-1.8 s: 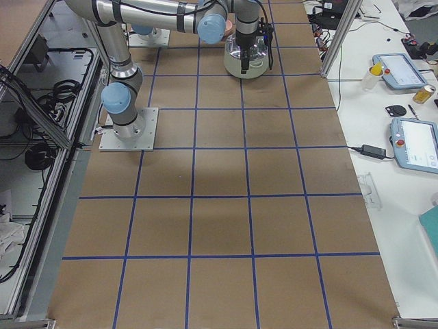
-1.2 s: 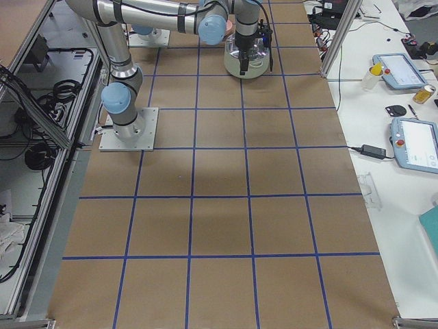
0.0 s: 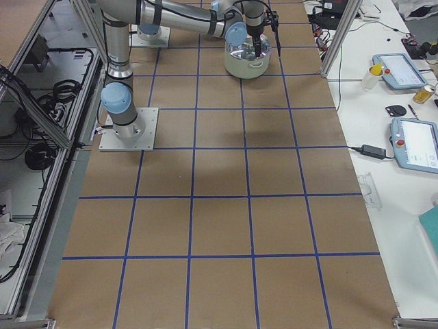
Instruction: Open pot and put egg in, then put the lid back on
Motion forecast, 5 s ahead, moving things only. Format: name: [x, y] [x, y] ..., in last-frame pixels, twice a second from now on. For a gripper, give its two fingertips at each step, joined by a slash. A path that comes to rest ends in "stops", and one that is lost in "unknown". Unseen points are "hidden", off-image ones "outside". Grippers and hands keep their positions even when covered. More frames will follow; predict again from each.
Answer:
glass pot lid: [248, 46] [248, 46] [248, 46] [248, 46] [248, 46] [248, 46] [248, 44] [248, 39] [248, 37] [252, 52] [257, 68]
robot's left gripper: [221, 13]/[223, 20] [219, 21]/[220, 28] [219, 24]/[220, 31] [220, 25]/[221, 32] [221, 25]/[222, 32] stops
robot's right gripper: [256, 42]/[258, 57] [253, 33]/[256, 47] [251, 29]/[256, 42] [247, 29]/[254, 41] [245, 31]/[251, 42] [244, 35]/[250, 43] [245, 38]/[250, 43] [244, 33]/[249, 38] [243, 25]/[249, 30] [248, 34]/[253, 40] [255, 55]/[259, 62]

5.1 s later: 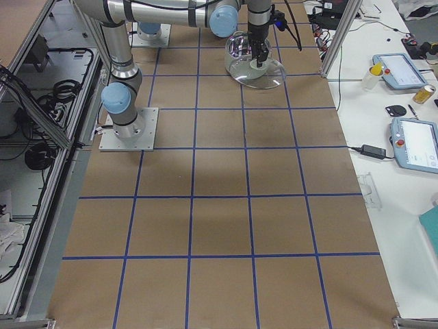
glass pot lid: [258, 72] [256, 76] [253, 79] stops
robot's left gripper: [224, 26]/[225, 32] [223, 28]/[224, 33] [223, 29]/[224, 33] [223, 29]/[224, 33] [223, 26]/[223, 30] [221, 16]/[222, 20] [229, 9]/[231, 13] [240, 23]/[242, 28] [244, 42]/[248, 46] [246, 48]/[249, 52] [245, 34]/[251, 42]
robot's right gripper: [255, 61]/[259, 68] [251, 67]/[255, 75] [250, 67]/[254, 75] stops

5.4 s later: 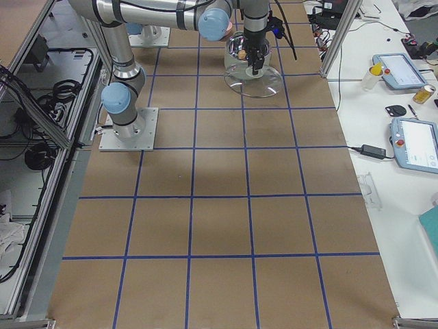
glass pot lid: [253, 80] [255, 69] [256, 59] [258, 49] [253, 45] [250, 43] stops
robot's left gripper: [244, 15]/[248, 24] outside outside outside outside outside outside stops
robot's right gripper: [253, 64]/[257, 72] [258, 50]/[263, 57] [257, 40]/[261, 47] [256, 39]/[260, 45] [250, 34]/[255, 41] [245, 35]/[250, 41] [243, 36]/[248, 41] [243, 37]/[247, 43] [243, 37]/[247, 43] [245, 34]/[250, 40] [245, 35]/[250, 40]

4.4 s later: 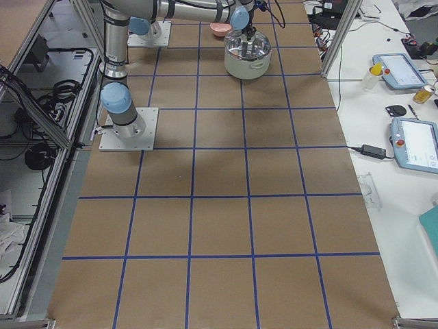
robot's right gripper: [244, 35]/[249, 41] [245, 34]/[250, 40] [244, 35]/[249, 41] [245, 35]/[250, 41] [245, 36]/[250, 42] [245, 36]/[250, 42] [245, 36]/[251, 42] [244, 32]/[251, 40] [246, 40]/[255, 51] [253, 59]/[258, 71] [251, 70]/[252, 83]

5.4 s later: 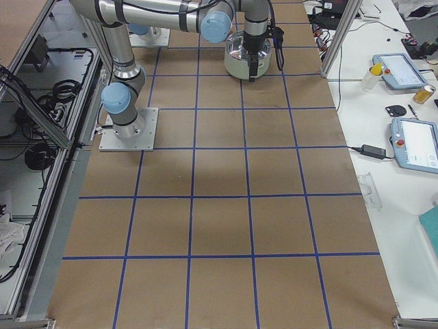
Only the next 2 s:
robot's right gripper: [251, 64]/[251, 79] [249, 55]/[250, 71] [244, 63]/[245, 78] [242, 65]/[243, 80] [239, 56]/[241, 68]

